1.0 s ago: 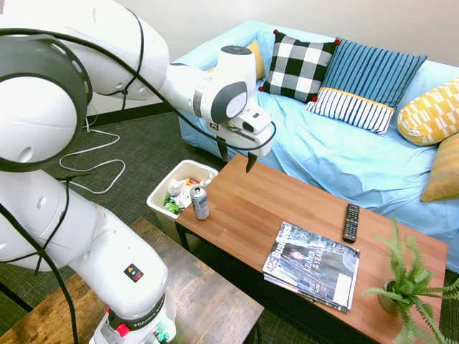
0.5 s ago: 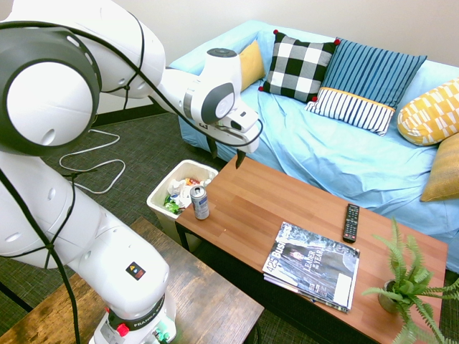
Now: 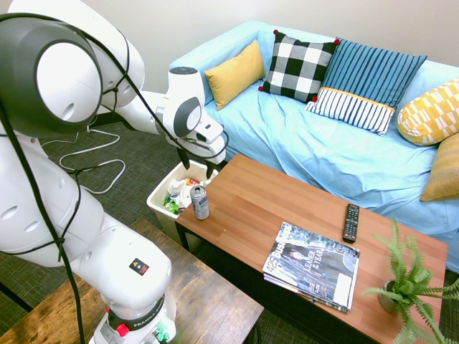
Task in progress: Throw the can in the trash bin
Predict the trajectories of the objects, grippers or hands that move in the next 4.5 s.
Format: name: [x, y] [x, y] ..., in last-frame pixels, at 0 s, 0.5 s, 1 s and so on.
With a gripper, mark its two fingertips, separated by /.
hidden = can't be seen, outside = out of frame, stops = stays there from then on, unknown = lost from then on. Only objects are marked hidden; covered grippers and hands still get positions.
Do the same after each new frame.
silver drink can: [200, 203] [200, 203] [200, 203] [200, 203] [199, 194] [197, 184] [192, 170] [175, 147] [178, 152] [181, 156]
gripper: [207, 178]/[188, 169] [206, 186]/[188, 177] [206, 196]/[190, 186] [209, 201]/[193, 191] [208, 203]/[192, 194] [207, 202]/[197, 196] [196, 168]/[188, 165] [178, 146]/[169, 145] [181, 147]/[173, 145] [184, 147]/[175, 145]

